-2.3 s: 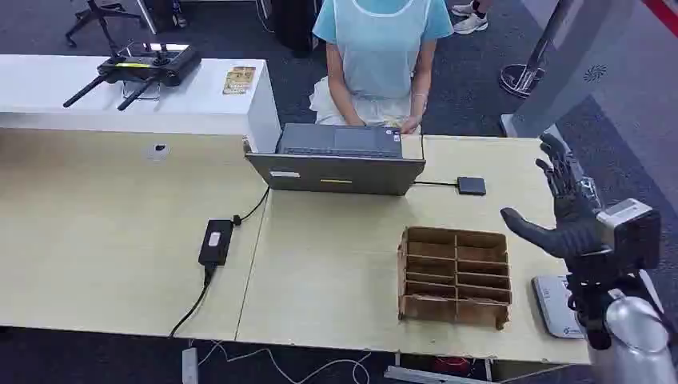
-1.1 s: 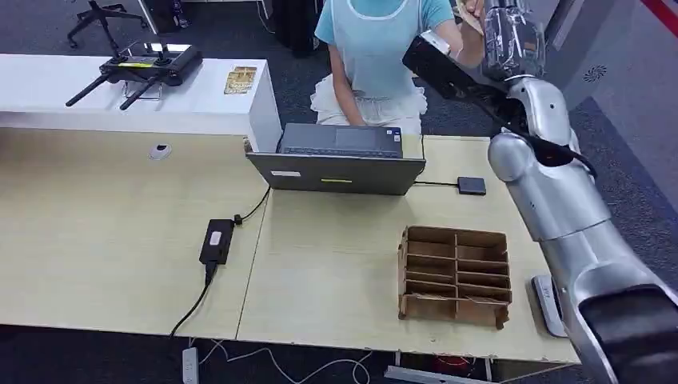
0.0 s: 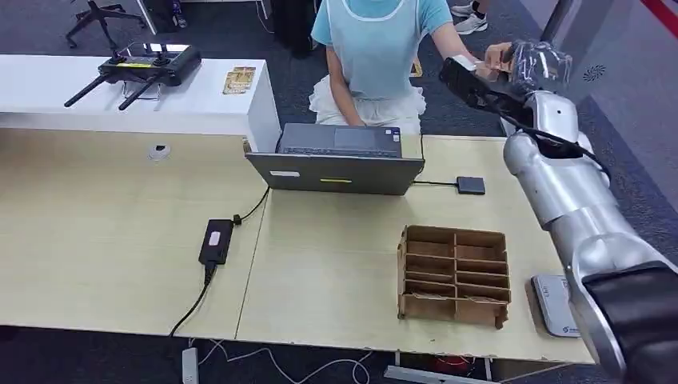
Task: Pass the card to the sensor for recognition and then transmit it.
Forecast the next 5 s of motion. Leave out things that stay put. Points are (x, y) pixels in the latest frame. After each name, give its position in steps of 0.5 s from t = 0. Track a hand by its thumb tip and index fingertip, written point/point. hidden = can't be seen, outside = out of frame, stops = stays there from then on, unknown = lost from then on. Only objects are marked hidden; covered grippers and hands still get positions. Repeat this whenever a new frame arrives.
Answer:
yellow printed card: (498, 64) (504, 62) (513, 64) (538, 85) (573, 115) (603, 178) (629, 234) (612, 260) (598, 281) (590, 294) (585, 303)
black robot hand: (482, 72)/(502, 51) (497, 72)/(510, 54) (515, 75)/(523, 60) (547, 93)/(557, 81) (581, 124)/(596, 114) (613, 184)/(628, 174) (640, 238)/(655, 228) (623, 262)/(634, 251) (610, 283)/(618, 272) (602, 297)/(611, 285) (595, 305)/(605, 293)
human hand on the right: (488, 64)/(502, 58) (490, 65)/(501, 60) (466, 81)/(472, 80) (394, 127)/(393, 135) (400, 130)/(399, 138) (397, 130)/(396, 138) stops

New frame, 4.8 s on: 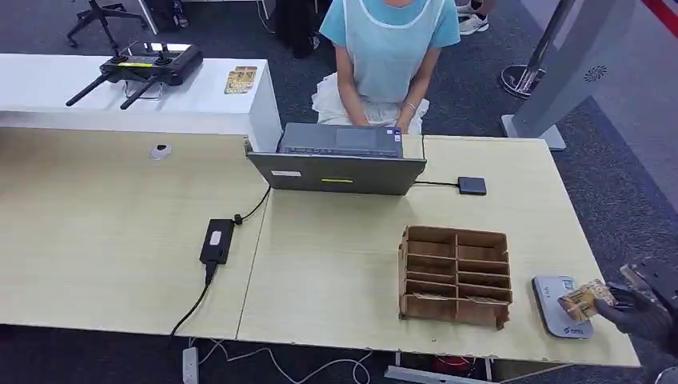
yellow printed card: (586, 301) (583, 304) (582, 312) (585, 316) (582, 314) (589, 289) (599, 260) (597, 225) (588, 185) (553, 127) (520, 70)
black robot hand: (596, 303)/(607, 292) (593, 307)/(603, 295) (592, 314)/(602, 303) (595, 318)/(604, 308) (592, 315)/(602, 305) (599, 291)/(610, 281) (609, 262)/(621, 252) (607, 227)/(619, 217) (597, 187)/(609, 177) (563, 133)/(575, 119) (531, 77)/(543, 63)
human hand on the right: (395, 130)/(393, 138) (395, 130)/(393, 138) (395, 130)/(393, 138) (396, 130)/(395, 138) (400, 131)/(406, 138) (399, 131)/(406, 138) (396, 131)/(403, 138) (395, 130)/(401, 138) (394, 130)/(400, 138) (394, 130)/(399, 138) (405, 87)/(399, 102)

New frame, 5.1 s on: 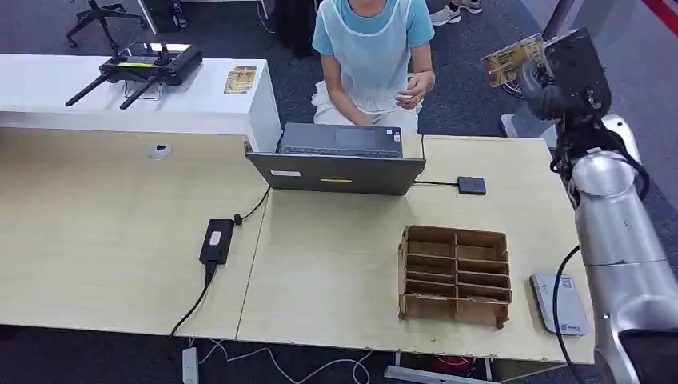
yellow printed card: (514, 59) hidden (457, 37) (450, 50) (430, 41) (393, 76) hidden hidden hidden hidden hidden
black robot hand: (525, 66)/(537, 52) (466, 51)/(475, 32) (458, 52)/(466, 34) (451, 63)/(458, 46) (450, 61)/(490, 11) (487, 55)/(537, 12) (585, 116)/(576, 75) (668, 195)/(600, 147) (638, 268)/(574, 206) (600, 300)/(558, 240) (541, 307)/(579, 248)
human hand on the right: (408, 76)/(398, 93) (436, 72)/(423, 90) (434, 58)/(425, 71) (436, 57)/(441, 65) (422, 53)/(430, 52) (395, 78)/(391, 80) (392, 107)/(387, 112) (395, 130)/(392, 137) stops

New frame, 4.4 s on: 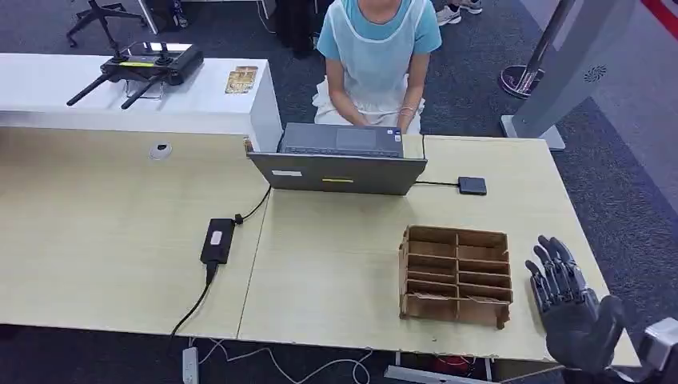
black robot hand: (611, 299)/(554, 239) (553, 306)/(575, 247) (514, 310)/(572, 249) (504, 310)/(536, 245) (501, 308)/(518, 241) (509, 313)/(520, 245) (512, 318)/(518, 249) (497, 324)/(501, 254) (490, 330)/(494, 265) (486, 325)/(493, 260) (484, 319)/(493, 253)

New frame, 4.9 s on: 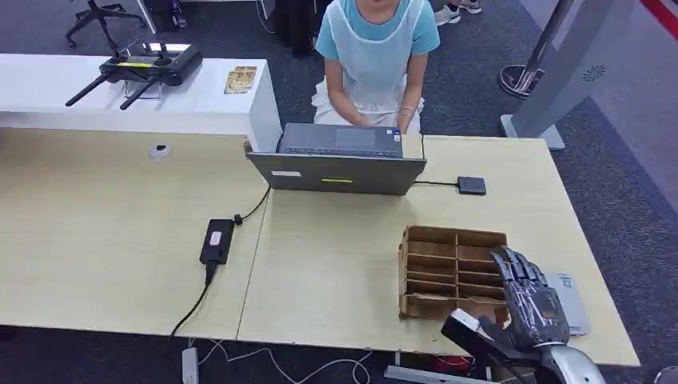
yellow printed card: (483, 301) (483, 301) (483, 301) (483, 301) (483, 301) (483, 301) (483, 301) (483, 301) (488, 297) (489, 296) (484, 285)
black robot hand: (483, 318)/(493, 252) (486, 322)/(496, 257) (488, 326)/(500, 261) (488, 324)/(498, 262) (487, 320)/(498, 259) (489, 316)/(496, 268) (490, 312)/(494, 277) (492, 308)/(493, 286) (494, 300)/(495, 292) (494, 299)/(495, 291) (495, 291)/(495, 282)

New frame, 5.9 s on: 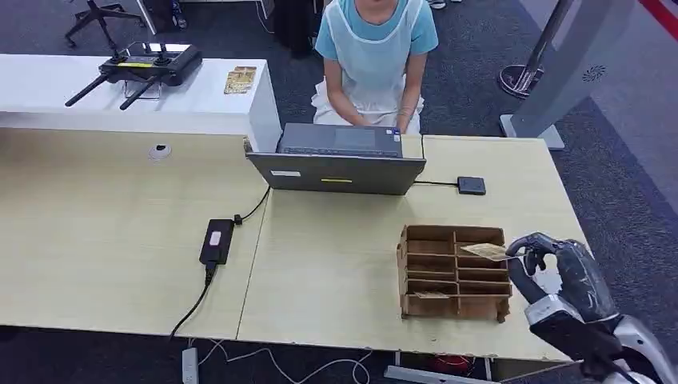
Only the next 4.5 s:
yellow printed card: (486, 251) (463, 161) (440, 71) (422, 30) (426, 60) (428, 69) (427, 73) (417, 74) (420, 66) (427, 59)
black robot hand: (513, 262)/(508, 251) (487, 168)/(484, 157) (461, 74)/(460, 63) (439, 29)/(439, 19) (435, 56)/(438, 47) (433, 67)/(439, 56) (434, 74)/(440, 55) (441, 81)/(456, 36) (479, 88)/(515, 32) (529, 119)/(577, 56)
human hand on the right: (396, 130)/(393, 138) (396, 130)/(393, 137) (395, 130)/(392, 137) (399, 111)/(393, 120) (413, 102)/(397, 106) (416, 82)/(410, 84) (416, 83)/(411, 83) (417, 81)/(409, 83) (424, 75)/(419, 75) (432, 68)/(439, 64)

